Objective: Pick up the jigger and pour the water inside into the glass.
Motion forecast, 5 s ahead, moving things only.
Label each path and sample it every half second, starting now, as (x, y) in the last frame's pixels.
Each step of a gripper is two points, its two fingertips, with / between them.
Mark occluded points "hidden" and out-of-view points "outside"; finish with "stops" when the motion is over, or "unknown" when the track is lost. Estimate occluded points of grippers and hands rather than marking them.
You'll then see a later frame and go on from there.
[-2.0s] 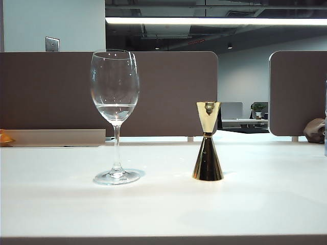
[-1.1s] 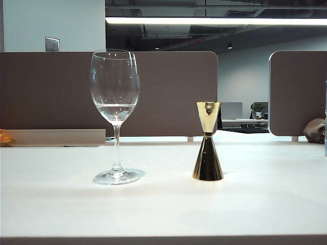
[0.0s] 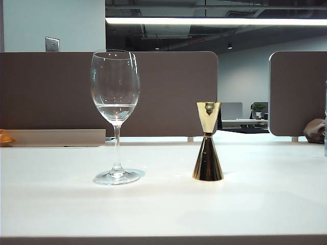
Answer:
robot's right gripper: outside outside outside outside (324, 32)/(325, 33) (264, 89)/(270, 90) (264, 106)/(269, 107) (234, 135)/(249, 136) (213, 125)/(234, 126) (203, 131)/(223, 133) (194, 135)/(215, 137)

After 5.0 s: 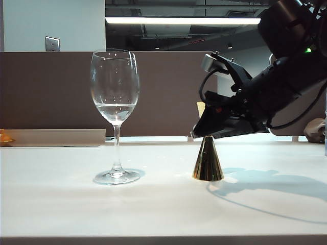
gold metal jigger: (208, 141) (209, 141) (212, 140) (212, 134) (214, 100) (211, 48) (209, 22) (197, 20) (176, 34) (164, 51) (159, 50)
robot's right gripper: (194, 135)/(215, 137) (198, 141)/(209, 142) (199, 139)/(205, 139) (200, 138)/(204, 138) (204, 104)/(208, 104) (197, 44)/(202, 46) (197, 23)/(201, 24) (186, 22)/(190, 23) (164, 37)/(168, 38) (152, 57)/(156, 57) (148, 54)/(152, 54)

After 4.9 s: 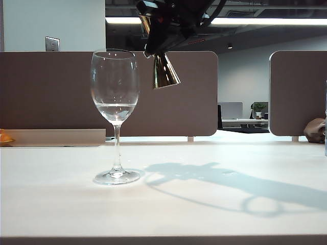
gold metal jigger: (159, 50) (160, 51) (160, 54) (156, 58) (152, 59) (150, 58) (153, 62) (152, 63) (152, 62) (151, 53) (150, 47)
robot's right gripper: (148, 55)/(153, 55) (149, 55)/(153, 55) (149, 57)/(153, 57) (144, 65)/(148, 64) (142, 67)/(146, 65) (139, 64)/(143, 62) (143, 69)/(146, 67) (143, 69)/(146, 66) (142, 71)/(143, 67) (145, 65)/(146, 61) (143, 58)/(143, 54)

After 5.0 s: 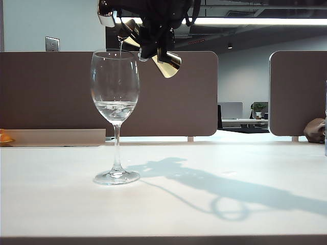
gold metal jigger: (150, 47) (151, 48) (151, 43) (152, 39) (161, 28) (188, 21) (210, 44) (204, 76) (203, 107) (209, 132) (206, 143)
robot's right gripper: (143, 58)/(143, 54) (145, 59)/(144, 54) (144, 54)/(142, 49) (144, 48)/(142, 43) (148, 30)/(151, 26) (185, 17)/(189, 16) (208, 32)/(214, 32) (188, 79)/(194, 80) (192, 105)/(197, 105) (197, 130)/(203, 130) (196, 139)/(201, 139)

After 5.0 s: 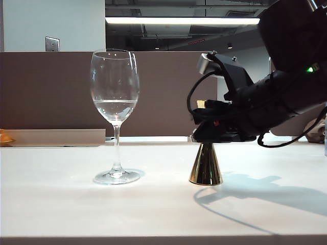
robot's right gripper: (196, 139)/(201, 139) (188, 141)/(208, 141) (178, 135)/(214, 135) (209, 138)/(249, 138) (234, 108)/(277, 111) (295, 84)/(295, 84) outside outside outside outside outside

